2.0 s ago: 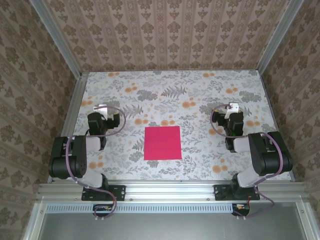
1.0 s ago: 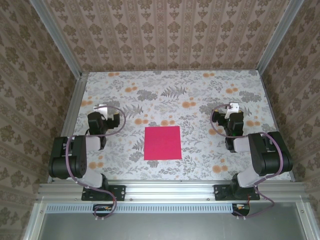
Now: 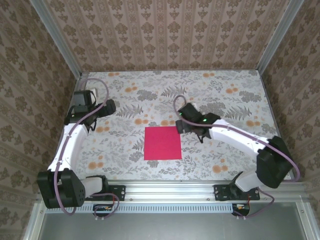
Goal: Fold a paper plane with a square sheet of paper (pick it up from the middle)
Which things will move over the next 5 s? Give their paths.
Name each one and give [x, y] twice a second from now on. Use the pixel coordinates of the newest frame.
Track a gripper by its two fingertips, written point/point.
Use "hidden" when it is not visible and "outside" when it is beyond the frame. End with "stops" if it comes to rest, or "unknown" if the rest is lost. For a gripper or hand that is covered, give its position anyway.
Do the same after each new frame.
red square paper sheet: [162, 143] [162, 143] [165, 136] [166, 127] [166, 125] [166, 125] [166, 125] [166, 125] [166, 124] [164, 123] [157, 122]
robot's left gripper: [93, 109]/[111, 105] [94, 111]/[111, 106] [93, 111]/[111, 107] [92, 112]/[110, 107] [92, 112]/[110, 107] [93, 112]/[111, 107] [93, 112]/[111, 107] [93, 112]/[111, 107] [94, 113]/[111, 108] [99, 114]/[115, 109] [133, 119]/[145, 115]
robot's right gripper: [182, 124]/[200, 121] [173, 145]/[188, 136] [176, 141]/[191, 132] [174, 125]/[189, 117] [159, 121]/[175, 118] [160, 125]/[176, 122] [160, 126]/[175, 123] [161, 125]/[173, 123] [162, 125]/[173, 123] [162, 125]/[168, 124] [156, 120]/[159, 121]

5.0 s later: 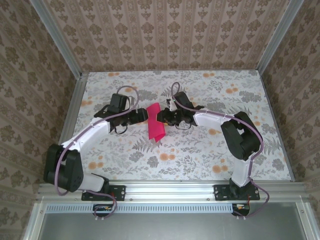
red square paper sheet: [157, 122] [162, 128] [162, 131] [163, 132] [164, 133] [164, 133] [164, 133] [165, 134] stops
robot's left gripper: [133, 119]/[145, 116] [151, 124]/[155, 122] [156, 127]/[157, 126] [158, 127]/[158, 127] [159, 128]/[160, 128] [160, 128]/[160, 128] [153, 121]/[156, 120] [146, 127]/[149, 124] [147, 127]/[151, 125] [150, 129]/[154, 127] [150, 129]/[154, 127]
robot's right gripper: [156, 120]/[160, 121] [163, 126]/[165, 128] [164, 129]/[166, 131] [164, 131]/[169, 133] [166, 131]/[174, 133] [165, 133]/[173, 135] [167, 134]/[170, 135] [168, 137]/[172, 138] stops

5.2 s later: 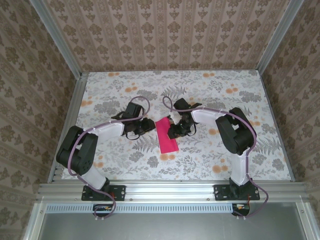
robot's left gripper: [150, 129]/[154, 127] [151, 130]/[155, 128] [155, 131]/[158, 130] [157, 132]/[160, 130] [159, 132]/[161, 131] [159, 134]/[161, 133] stops
robot's right gripper: [170, 138]/[174, 137] [170, 138]/[174, 138] [170, 138]/[174, 138] [170, 138]/[174, 138] [170, 138]/[174, 138] [170, 138]/[174, 138] [169, 138]/[174, 137] [173, 128]/[177, 128] [166, 136]/[167, 136] [166, 134]/[167, 134] [169, 134]/[170, 134]

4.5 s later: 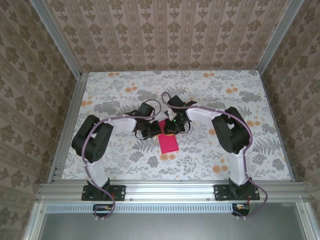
robot's right gripper: [166, 134]/[167, 134] [169, 134]/[170, 134] [170, 134]/[171, 134] [174, 138]/[175, 138] [177, 144]/[178, 144] [178, 145]/[179, 145] [179, 148]/[180, 148] [169, 128]/[170, 128] [172, 125]/[173, 125] [172, 123]/[173, 123] [172, 121]/[173, 121]

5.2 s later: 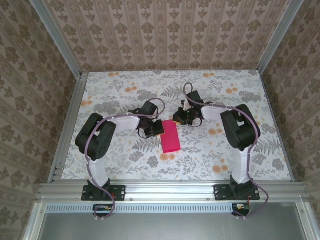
robot's left gripper: [161, 134]/[162, 134] [162, 134]/[162, 134] [162, 134]/[162, 133] [159, 129]/[162, 128] [161, 139]/[163, 139] [161, 144]/[162, 144] [161, 144]/[162, 143] [169, 142]/[171, 141] [169, 143]/[170, 143] [169, 143]/[170, 143] [173, 142]/[174, 141]
robot's right gripper: [173, 120]/[174, 121] [173, 134]/[175, 134] [172, 142]/[173, 142] [170, 140]/[171, 141] [167, 138]/[168, 139] [168, 132]/[169, 133] [168, 127]/[169, 128] [175, 130]/[176, 130] [176, 135]/[176, 135] [176, 139]/[176, 139] [176, 139]/[176, 139]

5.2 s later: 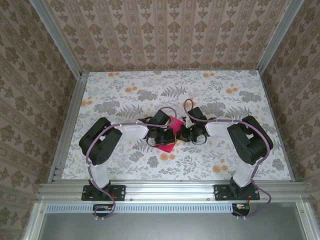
robot's right gripper: [176, 139]/[176, 139] [176, 138]/[176, 138] [178, 130]/[178, 130] [180, 126]/[180, 126] [183, 119]/[183, 119] [178, 130]/[178, 130] [182, 120]/[183, 120] [182, 119]/[182, 119] [172, 133]/[173, 133] stops

